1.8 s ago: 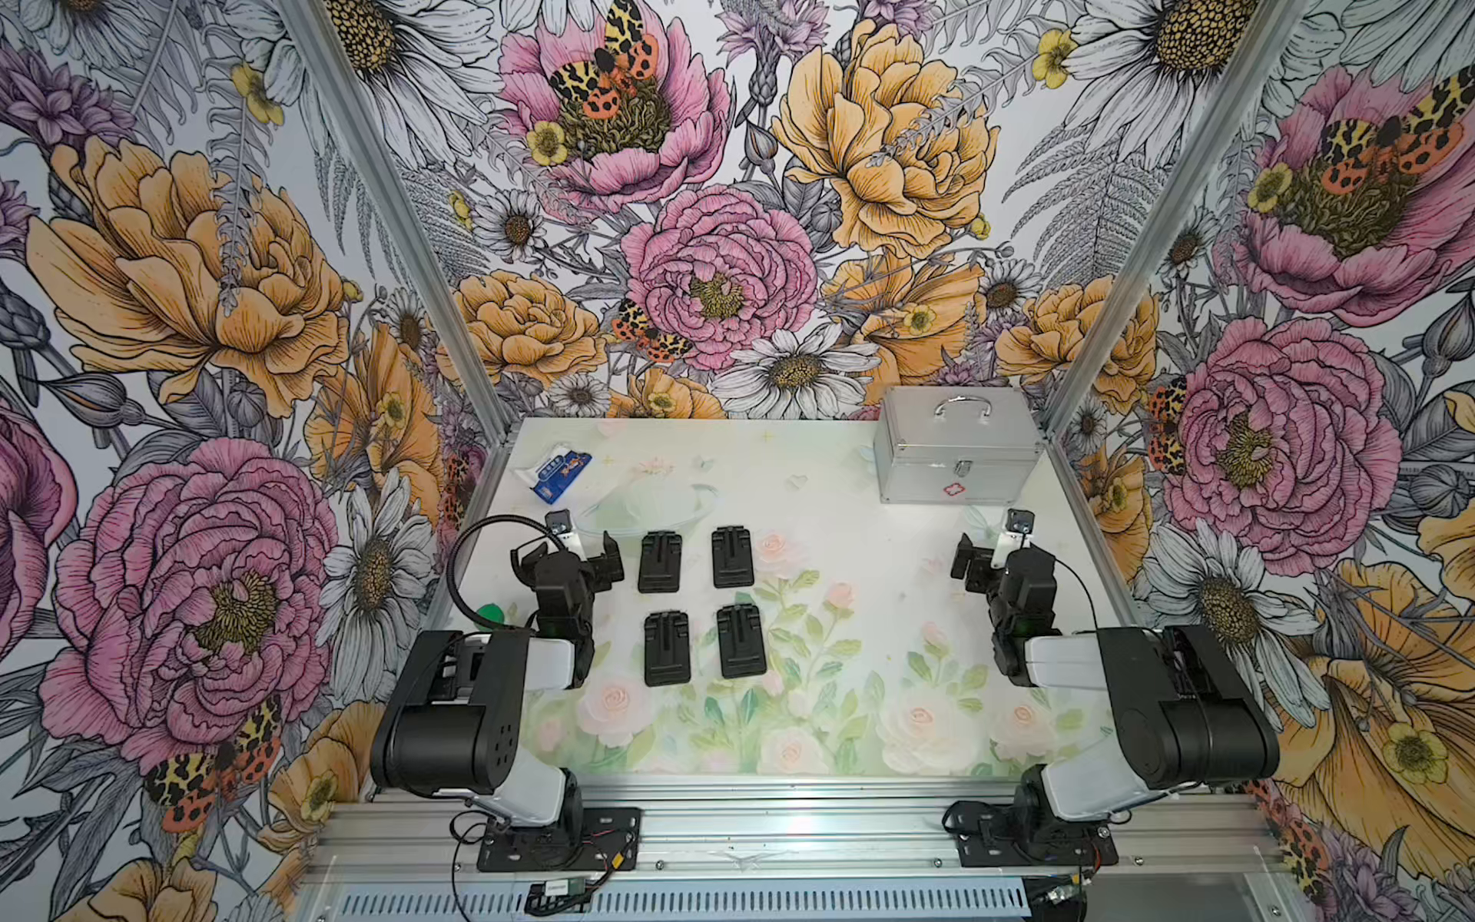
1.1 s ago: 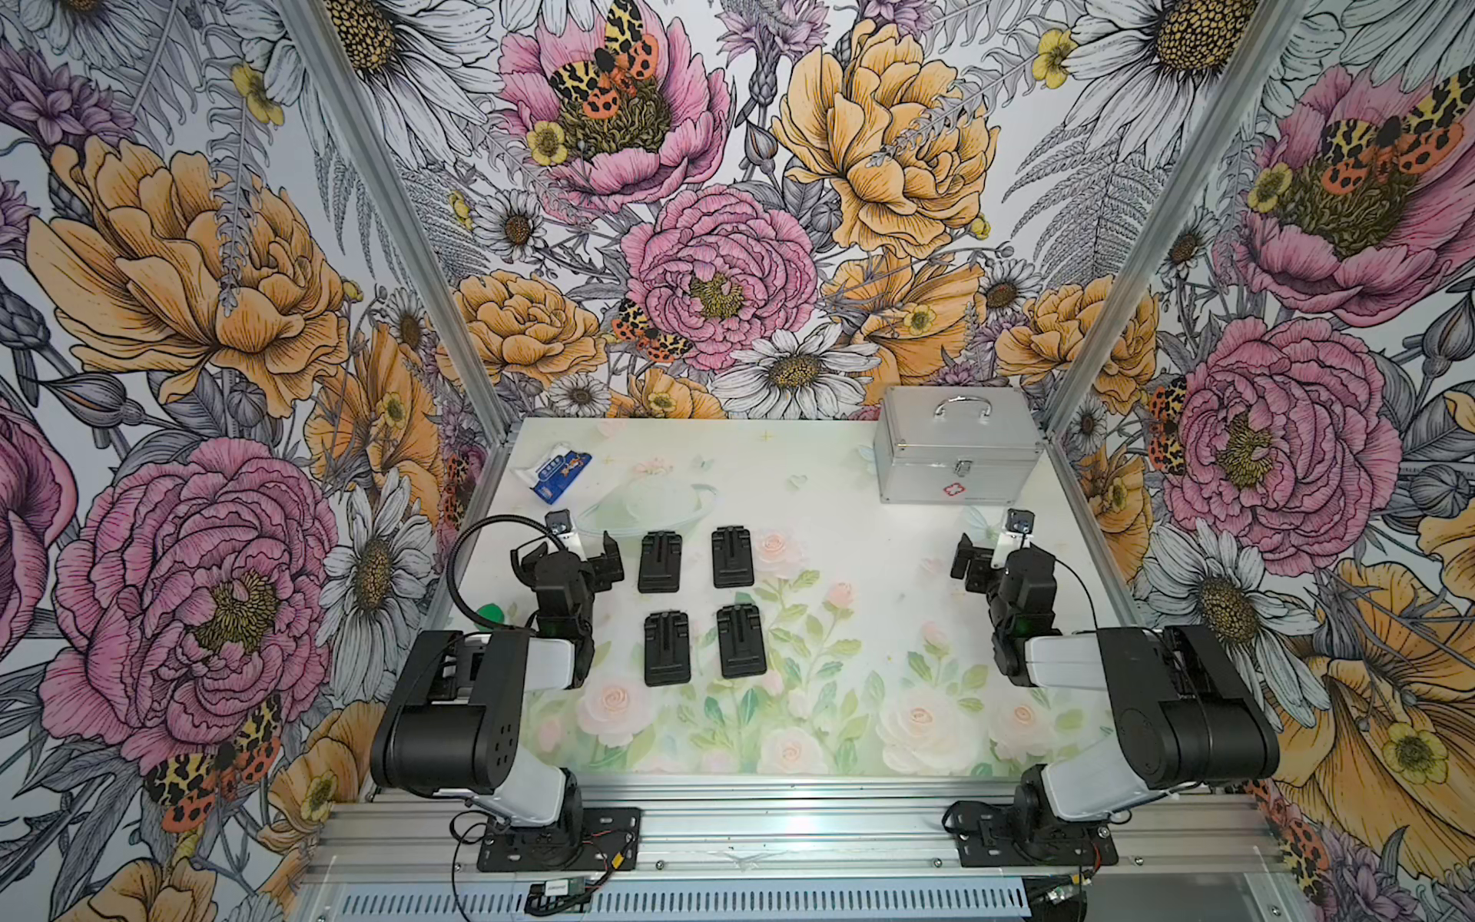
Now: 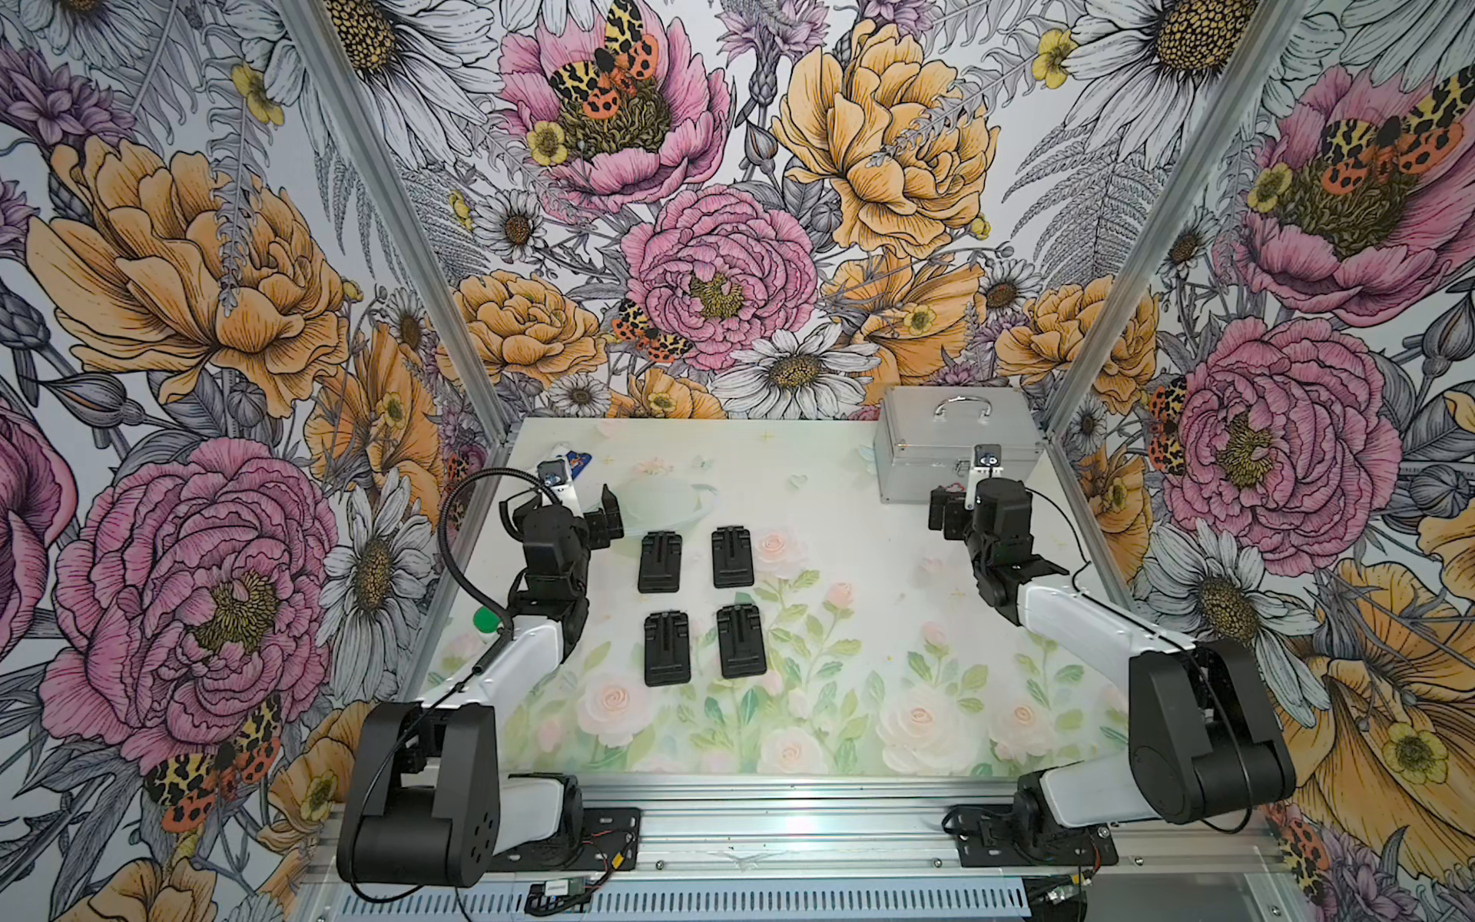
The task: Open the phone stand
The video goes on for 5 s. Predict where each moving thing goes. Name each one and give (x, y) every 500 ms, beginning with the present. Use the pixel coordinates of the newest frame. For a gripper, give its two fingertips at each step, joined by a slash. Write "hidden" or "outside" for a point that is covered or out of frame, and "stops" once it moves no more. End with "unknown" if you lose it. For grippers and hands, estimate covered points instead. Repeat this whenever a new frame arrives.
black folding phone stand: (740, 638) (740, 638) (740, 638) (740, 638) (740, 638) (740, 638) (742, 640) (746, 632) (754, 615) (765, 576) (777, 538)
robot's left gripper: (545, 496)/(607, 488) (595, 468)/(663, 470) (600, 544)/(667, 542) (608, 615)/(673, 609) (604, 622)/(670, 615) (603, 622)/(670, 615) (600, 622)/(666, 615) (597, 621)/(663, 614) (615, 589)/(683, 583) (637, 547)/(695, 531) (691, 522)/(731, 502)
robot's right gripper: (939, 490)/(1001, 491) (857, 439)/(925, 436) (763, 543)/(825, 528) (726, 616)/(764, 607) (728, 634)/(750, 629) (730, 639)/(756, 632) (733, 642)/(756, 636) (737, 642)/(752, 638) (755, 606)/(770, 603) (789, 540)/(803, 540) (797, 523)/(809, 527)

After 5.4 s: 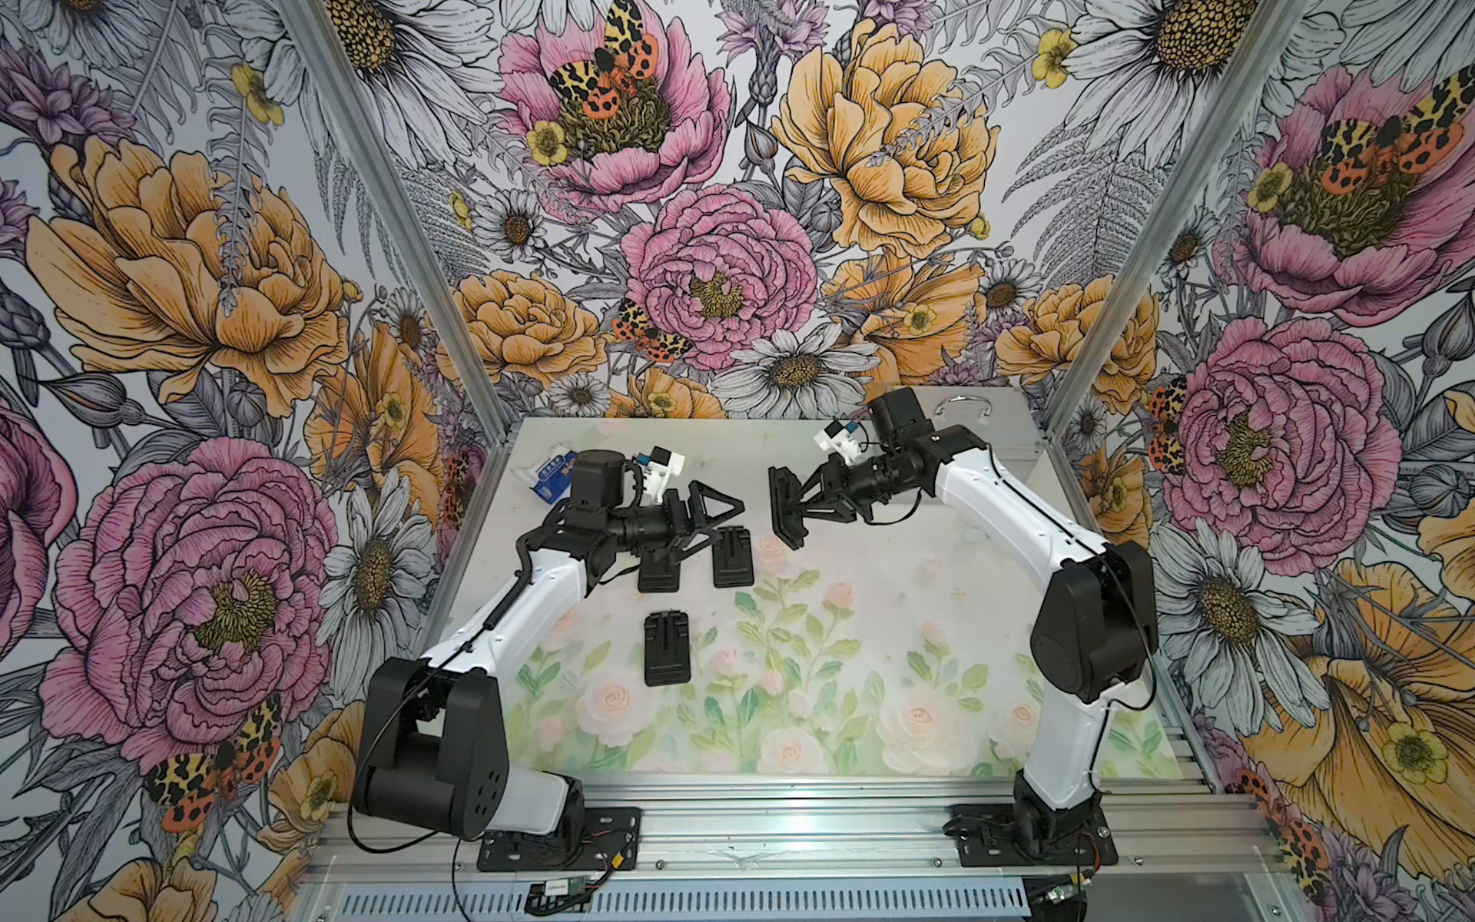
black folding phone stand: (786, 507) (777, 493) (770, 488) (760, 485) (753, 485) (748, 487) (743, 489) (738, 489) stops
robot's left gripper: (719, 534)/(742, 507) (732, 530)/(742, 500) (751, 533)/(756, 502) (747, 534)/(742, 500) (747, 527)/(737, 494) (750, 529)/(743, 499) (742, 526)/(736, 501) (727, 524)/(721, 499) (708, 521)/(701, 495) stops
robot's right gripper: (788, 506)/(797, 513) (781, 491)/(787, 500) (775, 484)/(781, 493) (760, 487)/(764, 498) (756, 485)/(760, 495) (750, 489)/(753, 499) (747, 488)/(751, 498) (745, 491)/(749, 501) (751, 497)/(754, 506) (757, 494)/(760, 504) (758, 485)/(763, 498)

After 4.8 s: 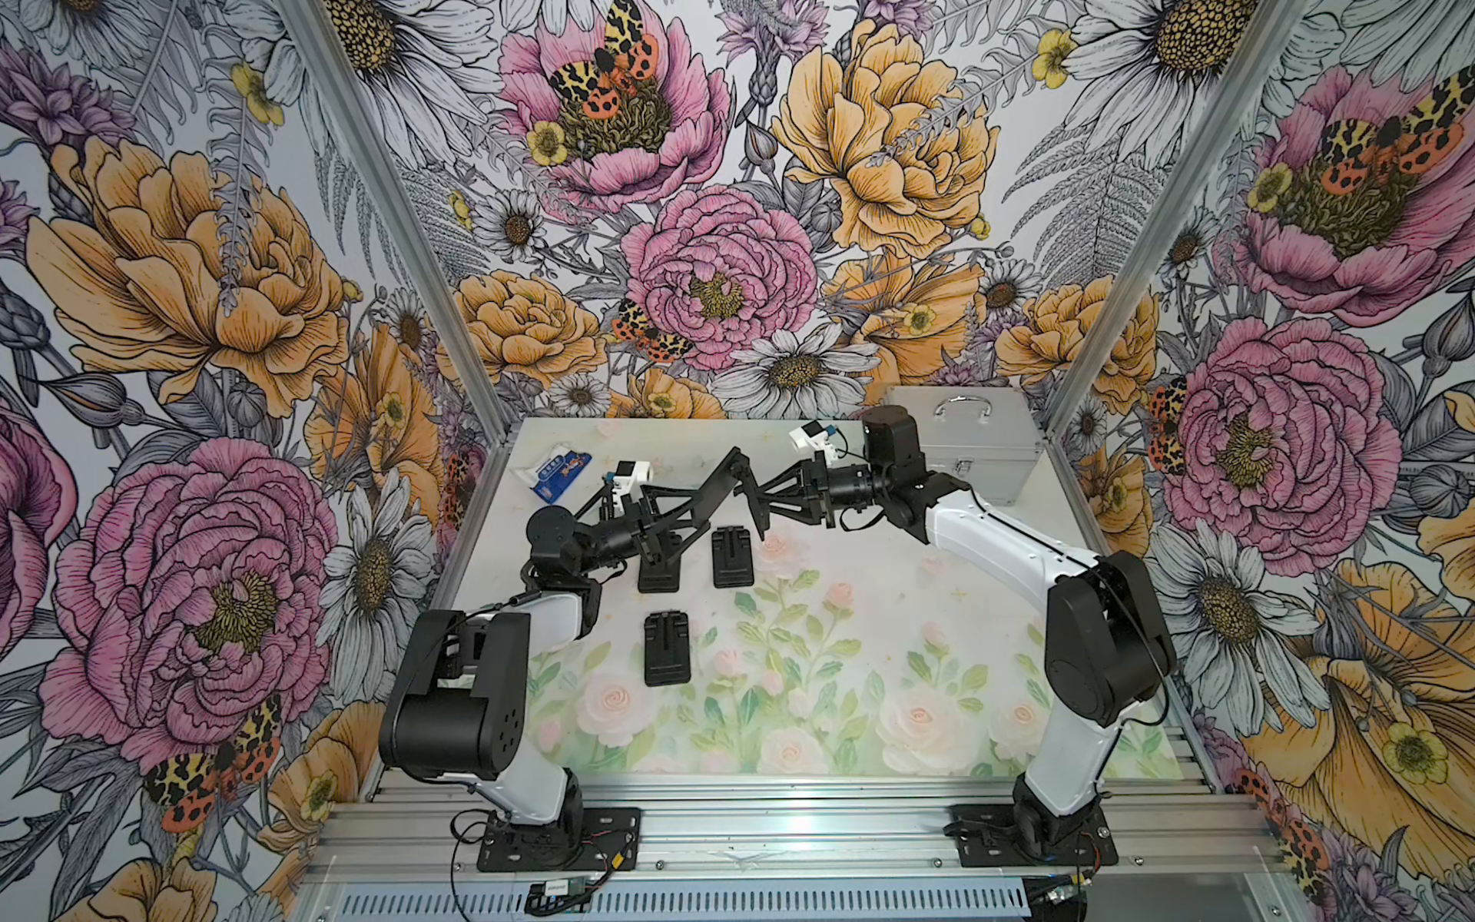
black folding phone stand: (731, 489) (732, 489) (733, 490) (733, 494) (732, 496) (731, 498) (728, 502) (728, 510) (726, 522) (730, 529) (789, 512)
robot's left gripper: (708, 523)/(701, 497) (708, 522)/(702, 498) (707, 525)/(703, 501) (706, 530)/(704, 506) (706, 533)/(704, 508) (704, 535)/(703, 511) (698, 527)/(699, 505) (696, 506)/(697, 482) (703, 498)/(704, 474) (693, 491)/(696, 460) (668, 481)/(683, 450)
robot's right gripper: (757, 493)/(760, 502) (762, 467)/(770, 488) (764, 445)/(784, 457) (741, 499)/(772, 489) (741, 508)/(763, 497) (746, 502)/(749, 500) (740, 510)/(743, 508) (733, 520)/(736, 518) (715, 549)/(718, 547) (719, 546)/(722, 544) (800, 502)/(803, 502)

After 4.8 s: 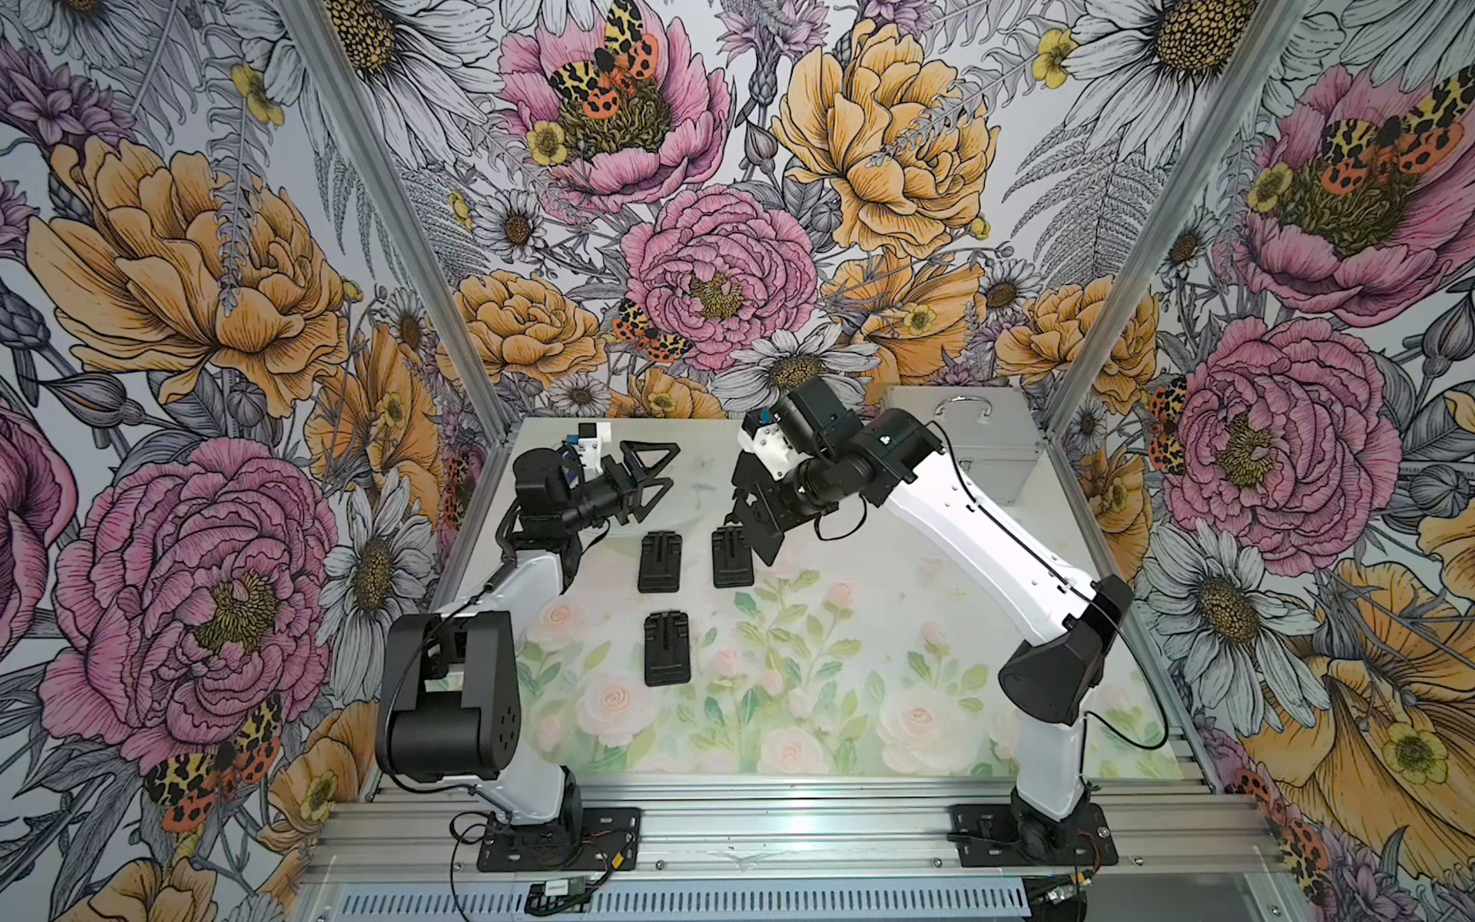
black folding phone stand: (758, 512) (834, 512) (831, 535) stops
robot's left gripper: (672, 481)/(678, 449) (667, 508)/(698, 481) (672, 544)/(713, 520) (672, 549)/(714, 526) (672, 550)/(714, 528) (673, 543)/(715, 520) (660, 549)/(703, 524) (612, 561)/(658, 531) (564, 619)/(617, 583) (543, 662)/(599, 622) (542, 681)/(598, 640)
robot's right gripper: (757, 517)/(759, 516) (831, 508)/(833, 509) (835, 526)/(836, 528) (841, 526)/(841, 528) (849, 517)/(847, 537) (869, 498)/(872, 527) (856, 470)/(885, 502) (760, 508)/(815, 516) (677, 572)/(722, 561) (661, 645)/(698, 629) (648, 647)/(681, 634)

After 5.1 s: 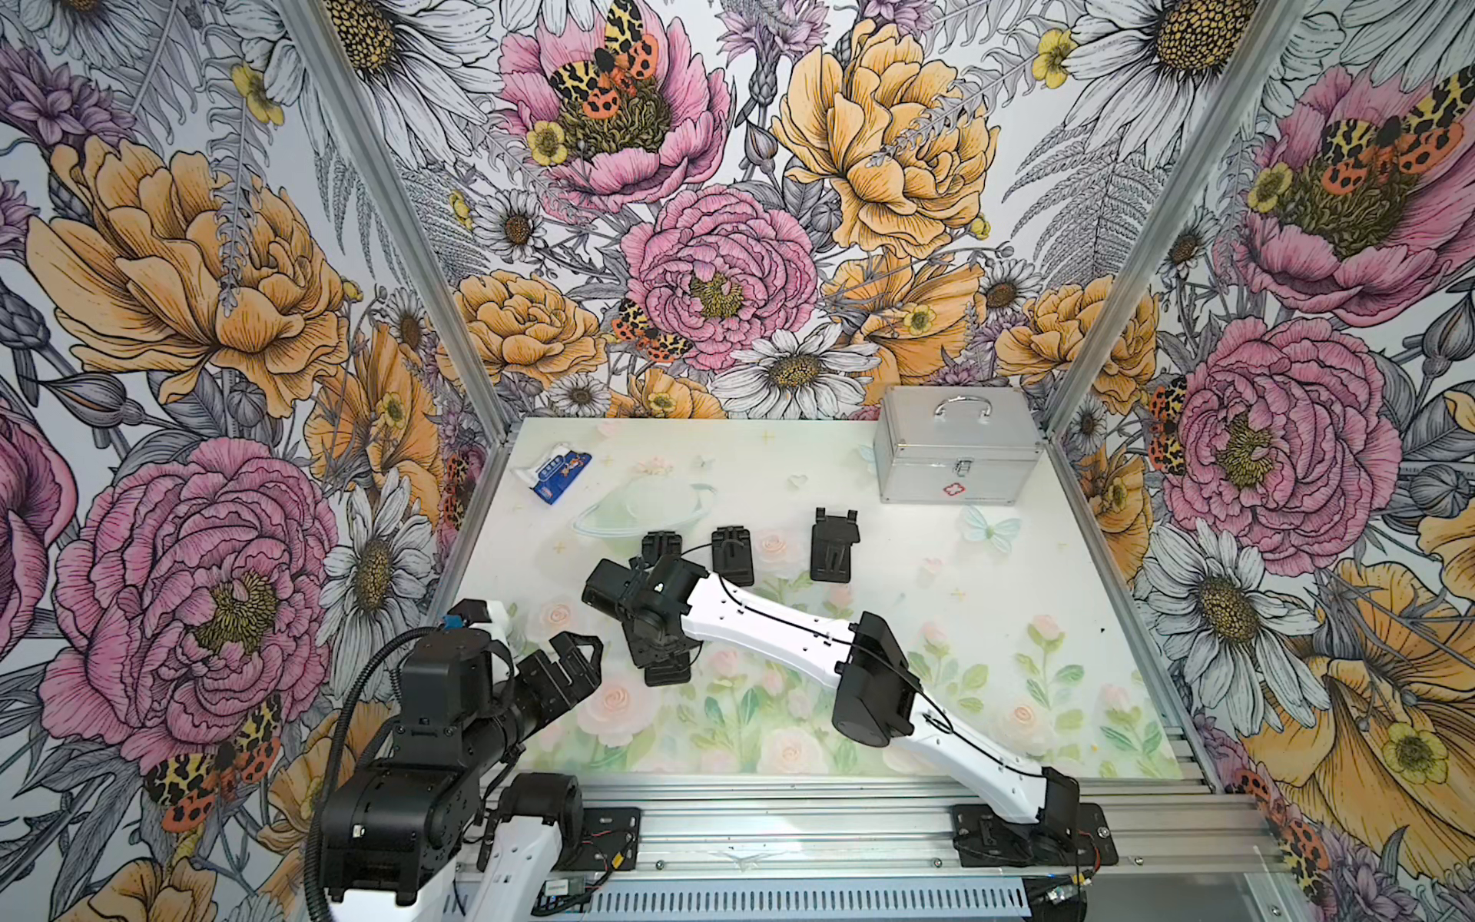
black folding phone stand: (666, 648) (666, 648) (668, 649) (692, 620) (731, 548) (765, 506) (765, 493) (767, 465) (745, 481) stops
robot's left gripper: (542, 683)/(599, 642) (541, 688)/(599, 647) (541, 689)/(599, 647) (545, 674)/(603, 634) (583, 586)/(633, 549) (664, 518)/(699, 485) (727, 517)/(743, 486) (733, 526)/(739, 493) (738, 521)/(741, 488) (735, 515)/(737, 488) (728, 516)/(729, 489)
robot's right gripper: (648, 649)/(680, 636) (657, 650)/(687, 635) (663, 647)/(678, 640) (686, 630)/(701, 624) (726, 541)/(743, 539) (776, 501)/(789, 507) (770, 488)/(776, 499) (770, 460)/(771, 472) (747, 476)/(748, 488) stops

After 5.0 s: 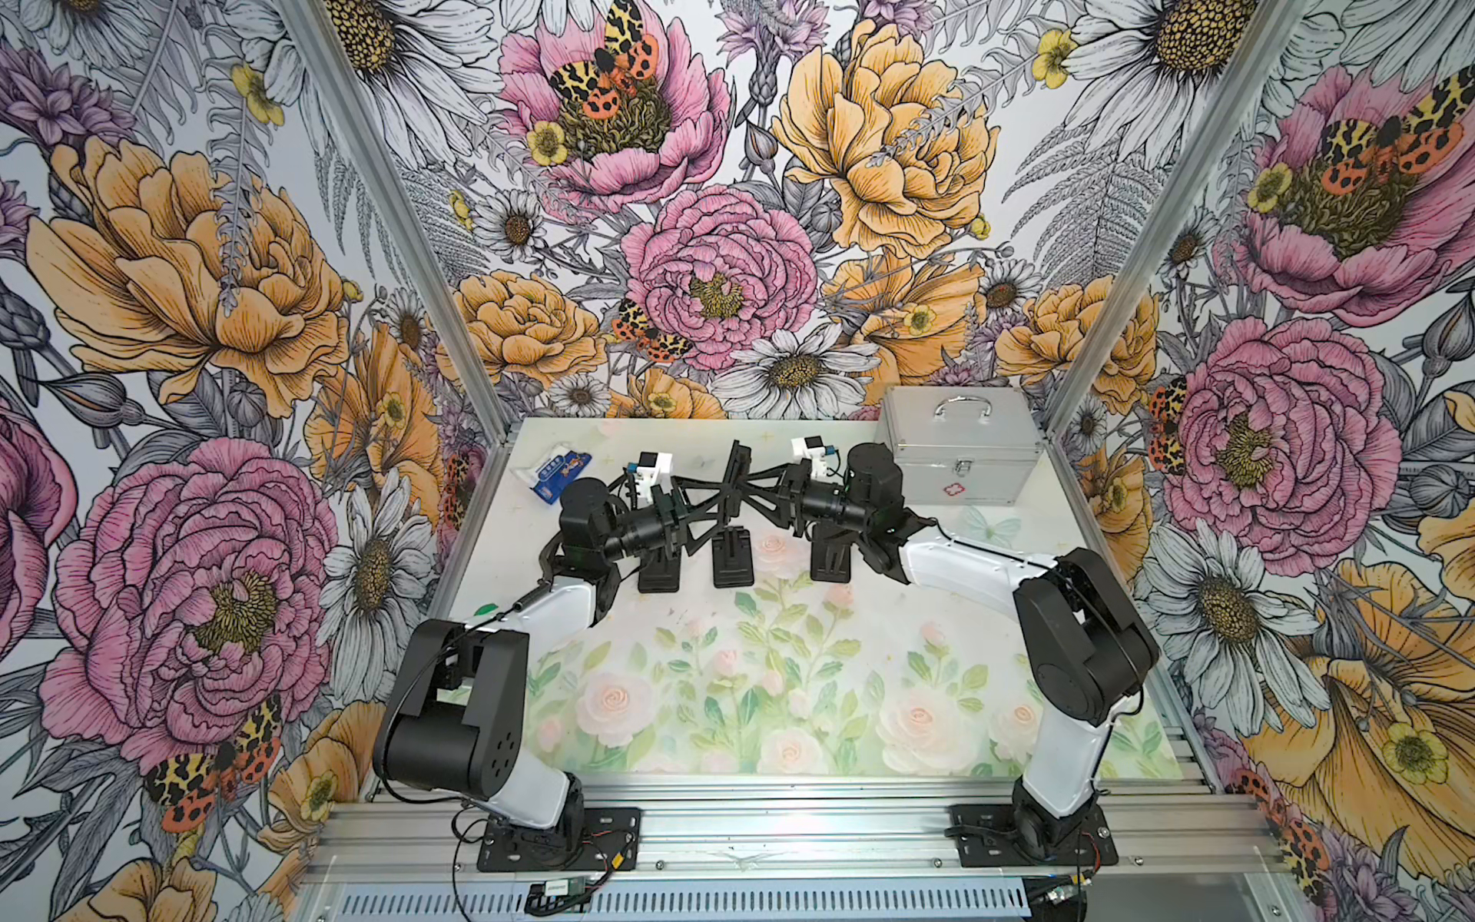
black folding phone stand: (735, 484) (728, 487) (716, 491) (698, 487) stops
robot's left gripper: (728, 516)/(729, 489) (713, 515)/(713, 489) (697, 519)/(696, 492) (685, 522)/(683, 494) (675, 516)/(673, 489) (675, 516)/(673, 489) (675, 519)/(674, 492) (676, 522)/(674, 496) (676, 524)/(674, 498) (670, 522)/(669, 497) (663, 511)/(661, 485)
robot's right gripper: (739, 480)/(740, 492) (735, 486)/(737, 497) (735, 496)/(736, 507) (735, 498)/(737, 509) (736, 465)/(739, 475) (735, 462)/(752, 467) (709, 499)/(733, 493) (706, 496)/(726, 489) (705, 502)/(715, 498) (706, 497)/(710, 496) (699, 508)/(703, 506)

